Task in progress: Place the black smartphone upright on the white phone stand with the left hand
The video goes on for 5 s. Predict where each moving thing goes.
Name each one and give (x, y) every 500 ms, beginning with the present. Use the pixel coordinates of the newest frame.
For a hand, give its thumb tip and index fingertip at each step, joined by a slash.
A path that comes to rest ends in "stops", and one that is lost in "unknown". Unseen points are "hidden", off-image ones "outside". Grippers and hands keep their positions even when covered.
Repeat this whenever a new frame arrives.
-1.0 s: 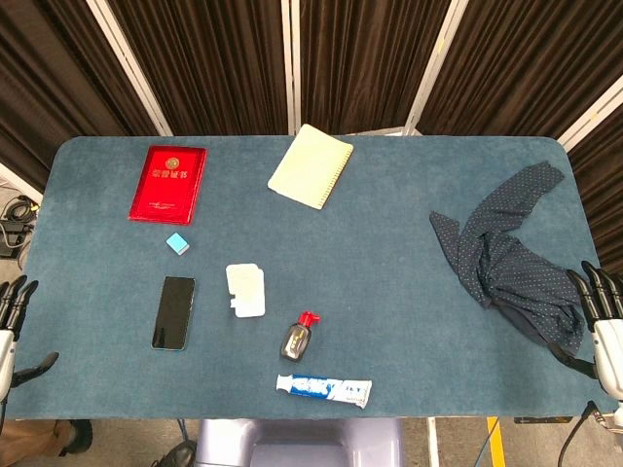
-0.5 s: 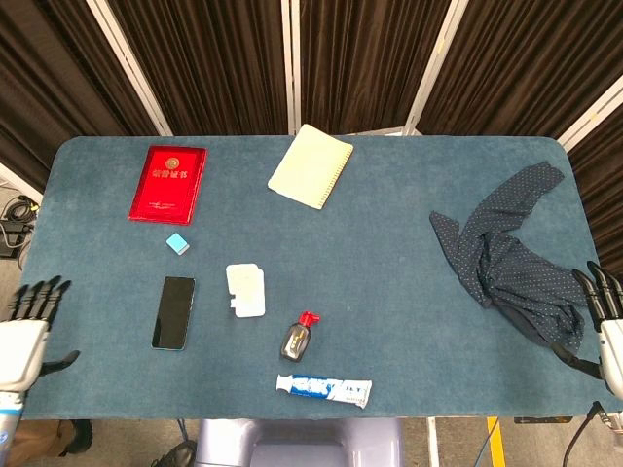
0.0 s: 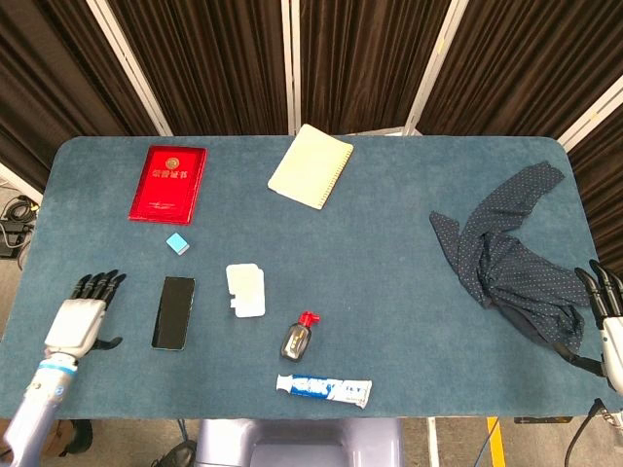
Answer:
black smartphone: (173, 312) (173, 312) (181, 313) (193, 313) (198, 314) (199, 314) (199, 314) (195, 313) (190, 309) (186, 285) (209, 260)
left robot hand: (122, 339)/(126, 274) (143, 335)/(150, 273) (165, 336)/(175, 276) (180, 338)/(195, 277) (181, 338)/(202, 280) (180, 341)/(218, 292) (184, 341)/(219, 302) (187, 338)/(215, 304) (184, 334)/(210, 300) (180, 311)/(208, 286) (202, 286)/(235, 274)

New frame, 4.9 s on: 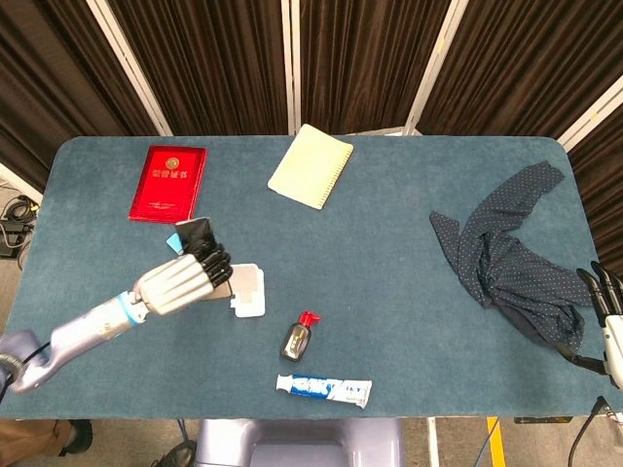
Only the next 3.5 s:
black smartphone: (204, 260) (230, 260) (244, 263) (248, 267) (243, 269) stops
left robot hand: (198, 287)/(231, 272) (218, 284)/(254, 281) (229, 285)/(267, 290) (233, 288)/(271, 294) (229, 288)/(267, 293) (228, 290)/(276, 287) (224, 293)/(280, 279) (180, 269)/(217, 223)
right robot hand: (556, 343)/(578, 270) (560, 343)/(584, 269) (563, 343)/(587, 268) (565, 343)/(590, 268) (566, 343)/(591, 268) (566, 343)/(591, 268) (566, 344)/(591, 268) (562, 345)/(584, 269)

